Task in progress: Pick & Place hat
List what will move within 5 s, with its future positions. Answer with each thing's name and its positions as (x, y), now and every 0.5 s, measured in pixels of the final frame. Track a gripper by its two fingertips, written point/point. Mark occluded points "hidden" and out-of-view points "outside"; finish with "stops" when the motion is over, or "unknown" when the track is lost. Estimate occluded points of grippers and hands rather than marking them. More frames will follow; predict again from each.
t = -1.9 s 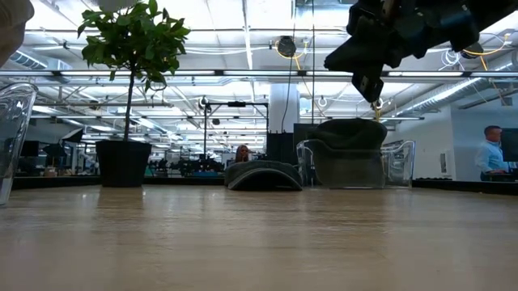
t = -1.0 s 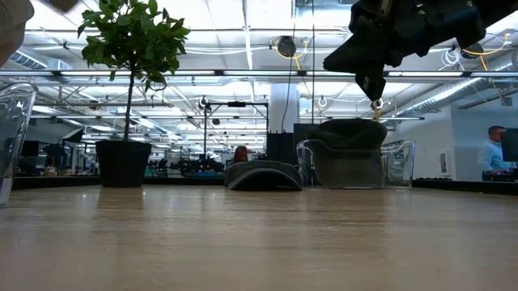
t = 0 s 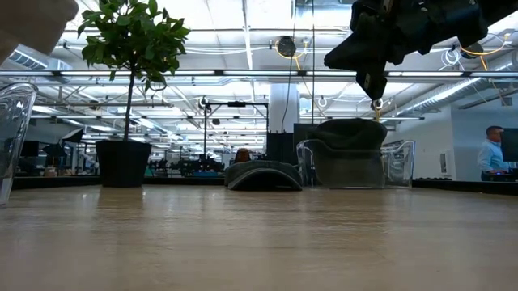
beige cap: (34, 18) (21, 10) (29, 26) (20, 30) (14, 30) (12, 29) (14, 31) (19, 32) stops
robot's left gripper: outside outside outside outside outside outside outside outside outside (189, 48)/(219, 36) (275, 87)/(277, 86)
robot's right gripper: (323, 64)/(323, 65) (323, 65)/(323, 65) (323, 65)/(323, 65) (323, 65)/(323, 65) (323, 65)/(323, 65) (321, 67)/(321, 68) (321, 67)/(321, 68) (322, 67)/(322, 68) (322, 67)/(322, 68) (323, 70)/(323, 70) (348, 113)/(348, 113)

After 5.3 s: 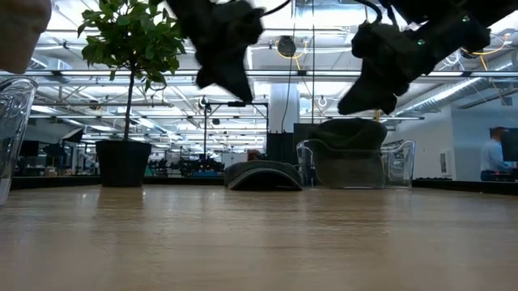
robot's left gripper: (252, 101)/(252, 100) (192, 94)/(192, 94) (177, 82)/(177, 81) (175, 84)/(175, 84) (175, 84)/(175, 84) (176, 86)/(176, 84) (179, 88)/(179, 87) (193, 79)/(193, 79) (245, 99)/(246, 99) (255, 128)/(267, 122) (228, 149)/(256, 142)
robot's right gripper: (338, 112)/(339, 115) (257, 85)/(267, 89) (250, 132)/(257, 131) (256, 171)/(261, 168) (260, 192)/(262, 190) (257, 172)/(257, 172) (250, 109)/(250, 109) (286, 127)/(286, 127) (346, 105)/(346, 105) (355, 105)/(355, 105) (354, 107)/(354, 107)

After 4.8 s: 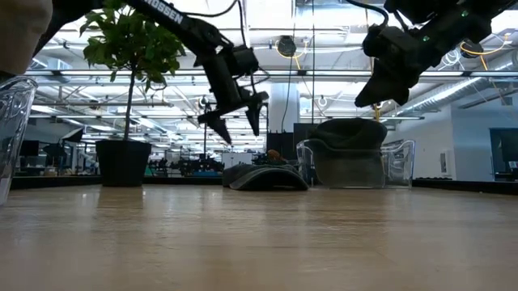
dark green baseball cap: (265, 178) (265, 178) (267, 178) (275, 154) (279, 103) (274, 65) (279, 65) (281, 64) (304, 70) (327, 77) (338, 99)
robot's left gripper: (235, 143)/(260, 135) (230, 158)/(260, 154) (225, 184)/(257, 182) (240, 182)/(241, 182) (254, 89)/(256, 89) (248, 54)/(250, 54) (258, 48)/(260, 48) (260, 45)/(262, 45) (272, 44)/(275, 43) (277, 39)/(289, 35) (242, 11)/(259, 3)
robot's right gripper: (355, 106)/(355, 106) (353, 106)/(353, 106) (352, 105)/(352, 105) (352, 104)/(352, 104) (346, 96)/(346, 98) (321, 15)/(323, 35) (303, 38)/(305, 47) (291, 50)/(290, 64) (302, 63)/(302, 64) (334, 55)/(334, 55) (343, 81)/(343, 81)

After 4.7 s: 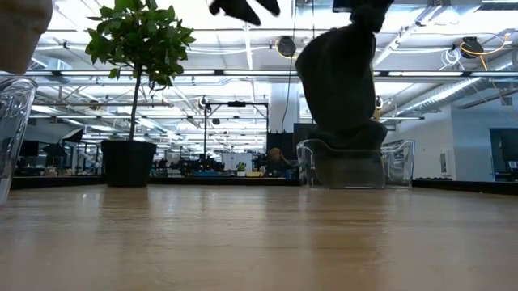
dark green baseball cap: (337, 79) (339, 113) (344, 125) (347, 128) stops
robot's left gripper: (266, 26)/(283, 17) (233, 18)/(249, 12) (231, 21)/(245, 16) (230, 22)/(245, 16) (234, 20)/(236, 19) (242, 31)/(242, 31) (212, 63)/(212, 63) (147, 78)/(147, 78) (132, 73)/(132, 73) (125, 71)/(125, 71) (121, 71)/(121, 71)
robot's right gripper: (343, 61)/(343, 61) (344, 104)/(344, 104) (359, 138)/(359, 138) (360, 107)/(368, 107) (365, 35)/(369, 45) (371, 49)/(371, 50) (363, 60)/(363, 60) (346, 30)/(346, 30) (345, 29)/(345, 29) (347, 26)/(347, 26) (359, 31)/(359, 31)

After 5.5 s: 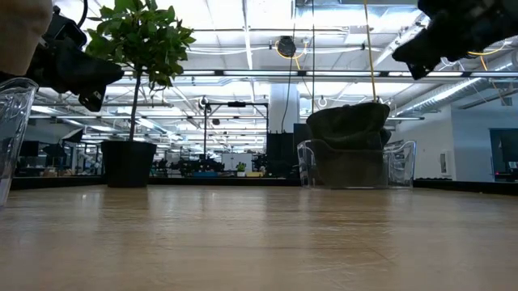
robot's right gripper: (389, 54)/(389, 54) (418, 70)/(418, 70) (416, 82)/(416, 82) (410, 90)/(410, 90) (407, 61)/(407, 62) stops

